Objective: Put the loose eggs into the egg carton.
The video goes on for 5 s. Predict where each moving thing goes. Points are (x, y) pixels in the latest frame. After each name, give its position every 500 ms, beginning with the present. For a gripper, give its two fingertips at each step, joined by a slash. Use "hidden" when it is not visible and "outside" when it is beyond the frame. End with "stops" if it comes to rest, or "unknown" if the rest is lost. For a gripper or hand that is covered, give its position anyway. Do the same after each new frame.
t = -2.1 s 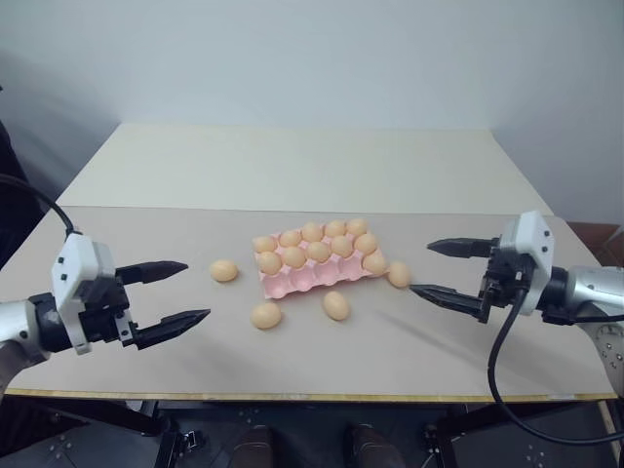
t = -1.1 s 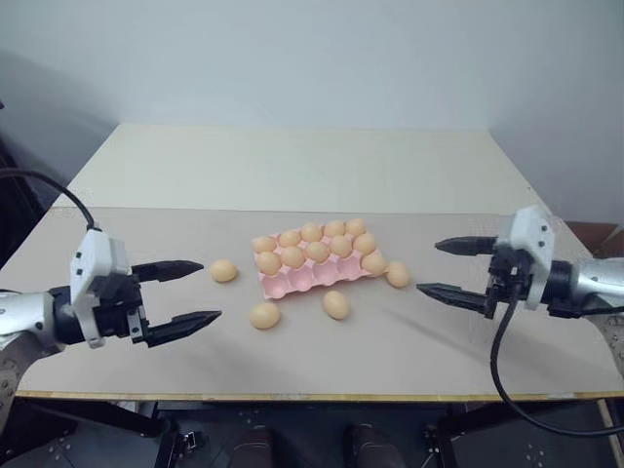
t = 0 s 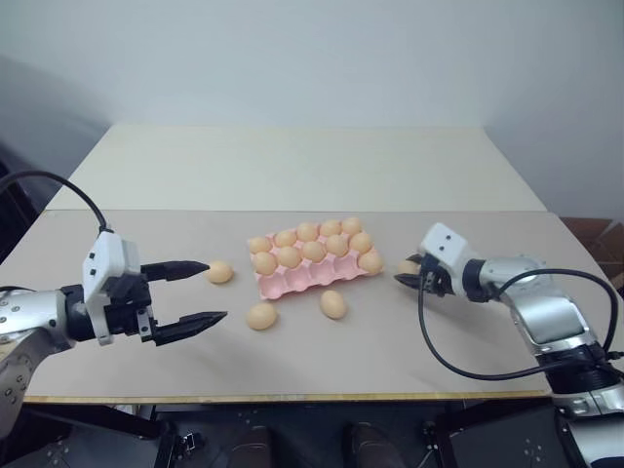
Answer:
beige egg: (409, 270) (347, 250) (344, 264) stops
beige egg: (333, 304) (331, 304) (331, 304) (326, 303) (327, 304) (326, 304) (323, 305) (314, 257) (315, 269) stops
left gripper: (210, 266)/(228, 313) (215, 260)/(232, 307) (208, 263)/(226, 309) (176, 289)/(188, 334) (169, 291)/(181, 340) (168, 293)/(180, 343) (169, 293)/(182, 344) (168, 291)/(182, 340) (164, 287)/(180, 337) (164, 287)/(179, 334) (187, 290)/(200, 336)
right gripper: (406, 258)/(393, 277) (343, 235)/(330, 255) (362, 220)/(341, 254) (427, 282)/(422, 329) (381, 280)/(376, 326) (340, 282)/(333, 321) (322, 292)/(313, 315) (317, 246)/(305, 266) (355, 245)/(339, 284) (416, 256)/(405, 298) (429, 271)/(425, 317)

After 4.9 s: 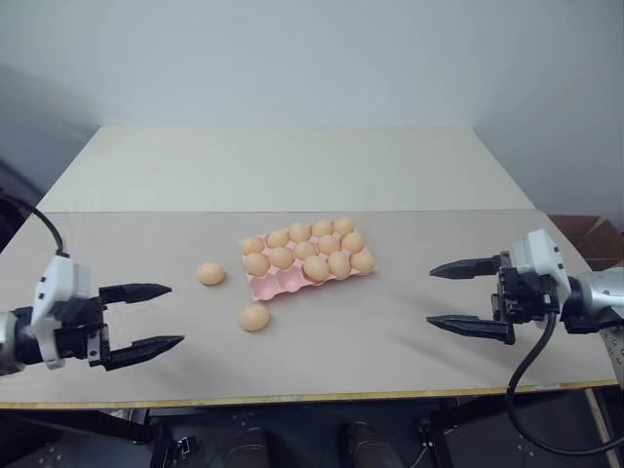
beige egg: (253, 317) (257, 316) (251, 308) (276, 262) (293, 275) stops
beige egg: (210, 273) (215, 272) (215, 271) hidden hidden (214, 273) (219, 272) (220, 271) (215, 266) (204, 269) (253, 268)
left gripper: (173, 289)/(185, 336) (246, 293)/(261, 333) (250, 296)/(265, 316) (276, 251)/(294, 271) (294, 247)/(307, 283) (185, 245)/(210, 283) (131, 263)/(160, 299) (172, 240)/(199, 270) (211, 254)/(230, 280) (200, 260)/(218, 277) (249, 257)/(266, 279)
right gripper: (429, 273)/(425, 319) (427, 262)/(423, 310) (427, 265)/(420, 315) (426, 263)/(418, 312) (427, 258)/(416, 310) (425, 254)/(415, 302) (424, 249)/(415, 294) (420, 245)/(411, 292) stops

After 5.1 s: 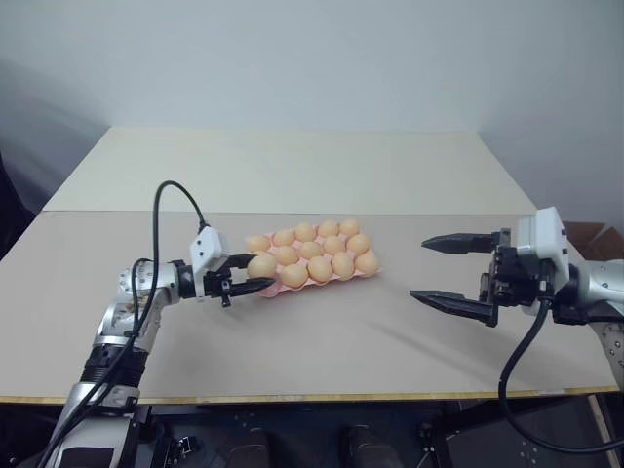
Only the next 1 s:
beige egg: (262, 268) (266, 283) (266, 283)
left gripper: (259, 256)/(276, 280) (253, 246)/(267, 283) (154, 266)/(178, 306)

